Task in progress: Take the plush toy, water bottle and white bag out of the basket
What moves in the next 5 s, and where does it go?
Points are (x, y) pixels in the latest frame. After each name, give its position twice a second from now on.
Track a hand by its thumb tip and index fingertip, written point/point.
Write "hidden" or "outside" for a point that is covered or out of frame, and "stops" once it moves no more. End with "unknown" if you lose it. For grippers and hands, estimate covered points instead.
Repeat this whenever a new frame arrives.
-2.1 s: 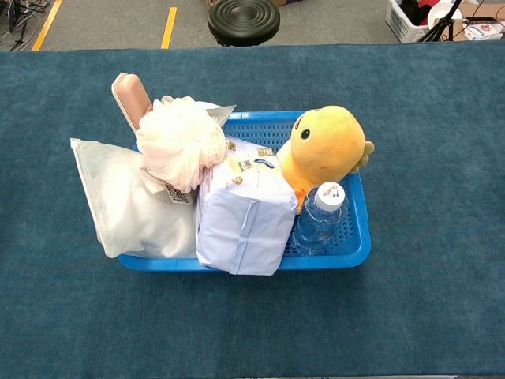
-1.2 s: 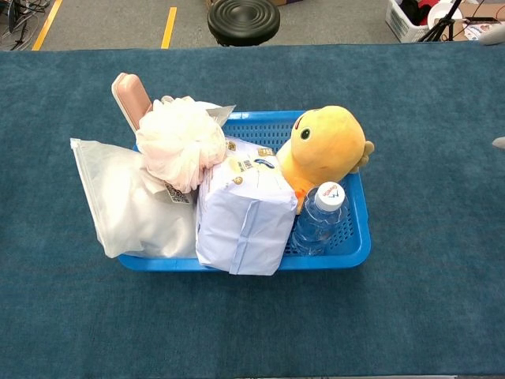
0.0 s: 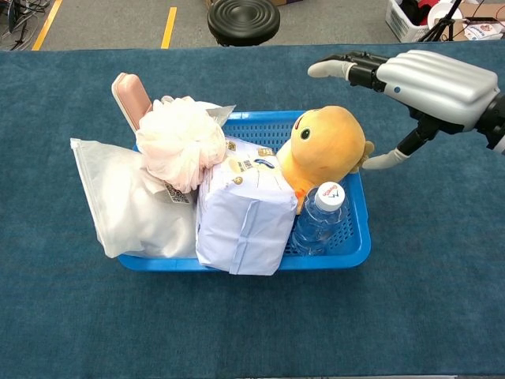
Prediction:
yellow plush toy: (320, 156) (320, 156) (325, 156) (350, 131) (401, 73) (479, 122) (452, 132) (425, 119) (425, 123) stops
right robot hand: (364, 164)/(309, 72) (346, 176)/(289, 93) (344, 172)/(302, 114) (367, 144)/(343, 91) (420, 94)/(399, 28) outside (503, 130)/(488, 37) (452, 158)/(414, 72) (400, 190)/(344, 115) (376, 212)/(313, 148) (364, 226)/(303, 171)

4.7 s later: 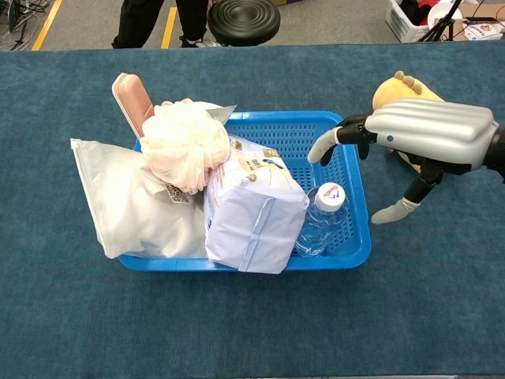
clear water bottle: (320, 220) (320, 220) (320, 220) (325, 223) (324, 216) (374, 166) (441, 125) (474, 166) (471, 196) (461, 207) (461, 208)
right robot hand: (373, 220)/(310, 160) (358, 230)/(298, 178) (351, 236)/(302, 191) (345, 235)/(312, 199) (343, 228)/(312, 190) (395, 186)/(366, 135) (468, 151)/(443, 88) (500, 186)/(489, 122) outside outside outside

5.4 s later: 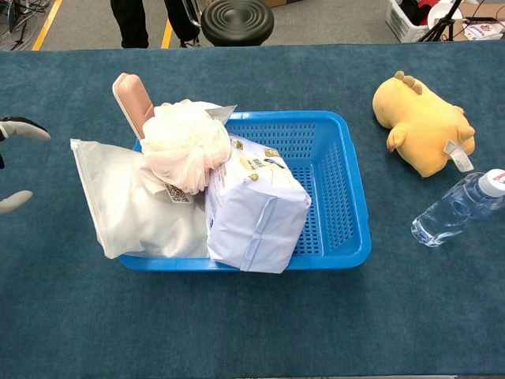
white zip bag: (140, 202) (140, 202) (141, 202) (144, 202) (146, 204) (153, 207) (159, 206) (165, 205) (170, 205) (173, 202) (170, 199)
pale pink bath pouf: (185, 144) (185, 144) (185, 144) (186, 144) (187, 144) (188, 145) (190, 145) (192, 143) (195, 142) (198, 140) (200, 137)
lavender tissue pack: (256, 205) (256, 205) (256, 205) (256, 205) (256, 205) (257, 205) (259, 203) (260, 201) (266, 199) stops
left robot hand: (31, 193)/(49, 137) (47, 198)/(64, 117) (67, 209)/(87, 128) (91, 214)/(115, 135) (104, 212)/(132, 133) (115, 222)/(144, 148) (128, 220)/(150, 162) (137, 217)/(151, 180) (147, 213)/(153, 187) (141, 201)/(150, 192) (134, 188)/(143, 185)

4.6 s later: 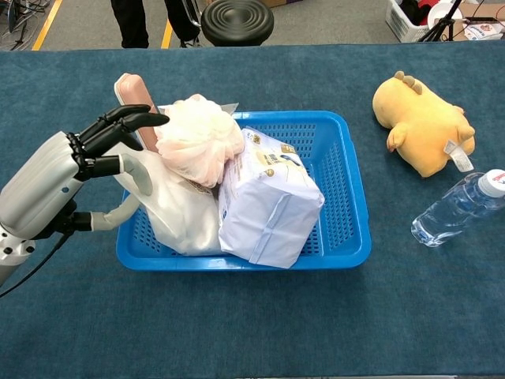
white zip bag: (174, 201) (169, 198) (147, 177) (84, 141) (49, 126) (49, 161) (40, 167) (38, 167) (33, 182) stops
pale pink bath pouf: (199, 140) (200, 136) (199, 137) (191, 146) (184, 212) (181, 220) stops
left robot hand: (139, 197)/(148, 193) (132, 185)/(141, 182) (83, 139)/(96, 133) outside outside outside outside outside outside outside (17, 168)/(17, 111)

